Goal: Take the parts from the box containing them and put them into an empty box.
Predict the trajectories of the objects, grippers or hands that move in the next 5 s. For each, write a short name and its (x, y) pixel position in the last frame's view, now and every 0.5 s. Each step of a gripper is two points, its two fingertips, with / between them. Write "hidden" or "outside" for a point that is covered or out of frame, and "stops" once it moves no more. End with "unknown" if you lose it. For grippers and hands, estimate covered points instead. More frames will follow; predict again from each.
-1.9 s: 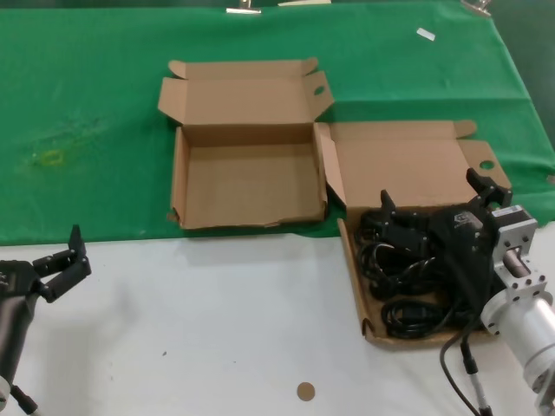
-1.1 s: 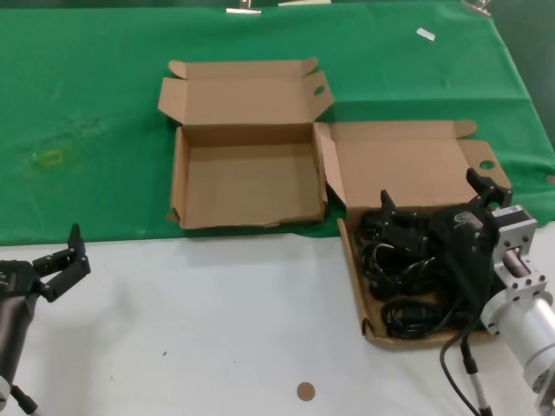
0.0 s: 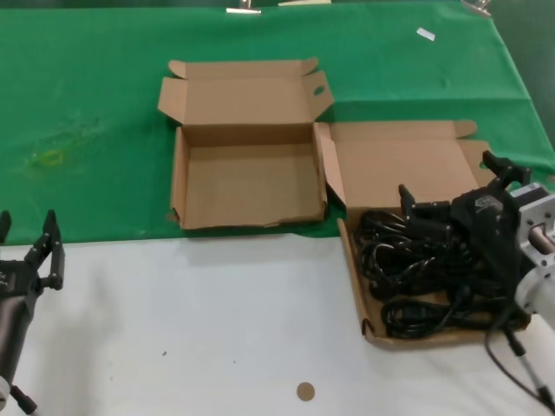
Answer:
bundled black power cord: (422, 268) (422, 268) (422, 268) (422, 268) (422, 268) (421, 263) (423, 257) (421, 235) (392, 187) (327, 158) (279, 144)
robot's left gripper: (11, 219)/(53, 216) (24, 216)/(42, 215) (30, 215)/(37, 215) stops
robot's right gripper: (406, 190)/(486, 157) (415, 215)/(477, 151) (429, 284)/(451, 200) (448, 290)/(456, 209) (442, 284)/(446, 216) (434, 273)/(436, 232) (437, 265)/(438, 246) (435, 243)/(436, 228) (401, 200)/(402, 184) (338, 166)/(339, 151) (286, 150)/(286, 136)

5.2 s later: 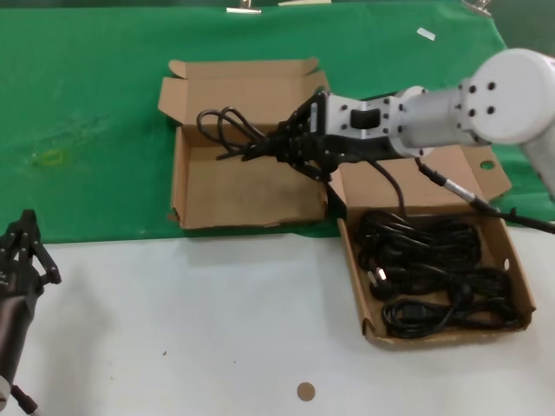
bundled black power cord: (264, 141) (258, 150) (252, 159) stops
robot's left gripper: (30, 215)/(36, 215) (30, 215)/(36, 215) (30, 215)/(36, 215) (29, 215)/(38, 215) (21, 217)/(45, 215) (2, 222)/(61, 218) outside/(73, 223) outside/(78, 226) stops
robot's right gripper: (275, 151)/(276, 136) (269, 133)/(269, 118) (269, 138)/(270, 109) (265, 152)/(270, 97) (251, 169)/(274, 99) (259, 176)/(304, 108) (290, 179)/(354, 126) (343, 187)/(419, 152) (388, 196)/(471, 175) stops

